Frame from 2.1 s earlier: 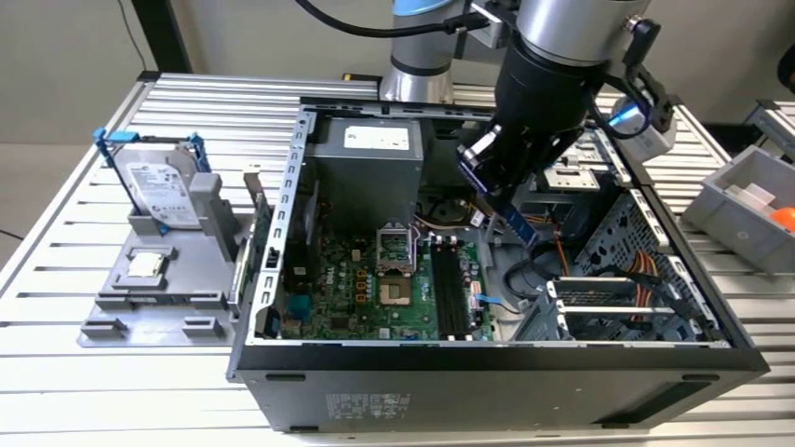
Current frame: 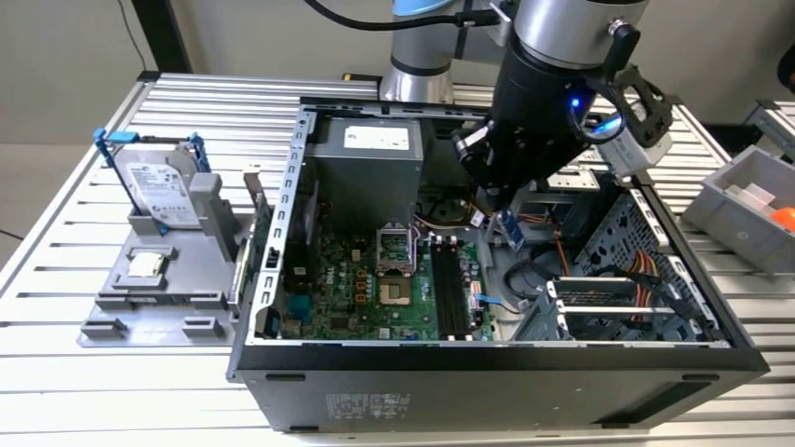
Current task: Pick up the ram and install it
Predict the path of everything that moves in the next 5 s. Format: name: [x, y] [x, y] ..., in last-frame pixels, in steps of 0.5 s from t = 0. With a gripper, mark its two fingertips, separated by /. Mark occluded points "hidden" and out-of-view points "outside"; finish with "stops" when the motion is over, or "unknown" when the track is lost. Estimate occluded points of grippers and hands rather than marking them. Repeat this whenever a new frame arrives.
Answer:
blue RAM stick: [503, 217] [502, 218] [501, 219] [500, 220] [498, 220] [497, 221] [496, 222] [493, 226] [490, 230] stops
gripper: [497, 204]/[497, 204] [497, 204]/[497, 204] [497, 205]/[497, 205] [497, 206]/[497, 206] [497, 207]/[497, 207] [496, 207]/[496, 207] [494, 208]/[494, 208] [493, 211]/[493, 211] [489, 216]/[489, 216] stops

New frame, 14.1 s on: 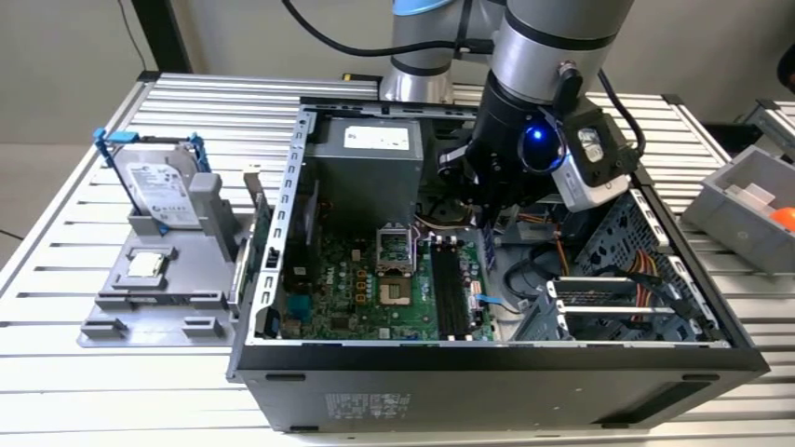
blue RAM stick: [487, 237] [487, 237] [487, 238] [487, 238] [487, 238] [485, 243] [483, 247] [482, 250] [482, 252] [480, 256] [478, 262]
gripper: [484, 222]/[484, 222] [484, 222]/[484, 222] [484, 222]/[484, 222] [484, 222]/[484, 222] [484, 223]/[484, 223] [482, 227]/[482, 227] [480, 232]/[480, 232] [480, 234]/[480, 234] [481, 241]/[481, 241] [479, 246]/[479, 246] [477, 251]/[477, 251]

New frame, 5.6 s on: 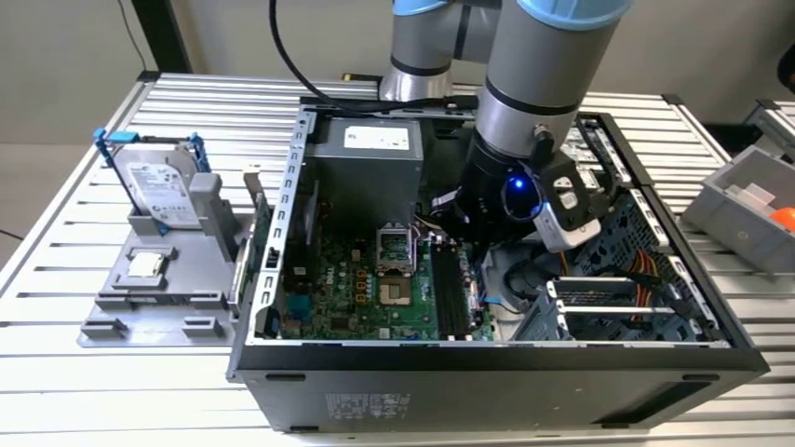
blue RAM stick: [476, 268] [476, 268] [476, 271] [476, 273] [476, 274] [474, 278] [472, 281] [470, 285] [468, 288] stops
gripper: [475, 256]/[475, 256] [475, 257]/[475, 257] [475, 258]/[475, 258] [475, 262]/[475, 262] [475, 265]/[475, 265] [473, 268]/[473, 268] [471, 271]/[471, 271] [470, 275]/[470, 275] [468, 278]/[468, 278] stops

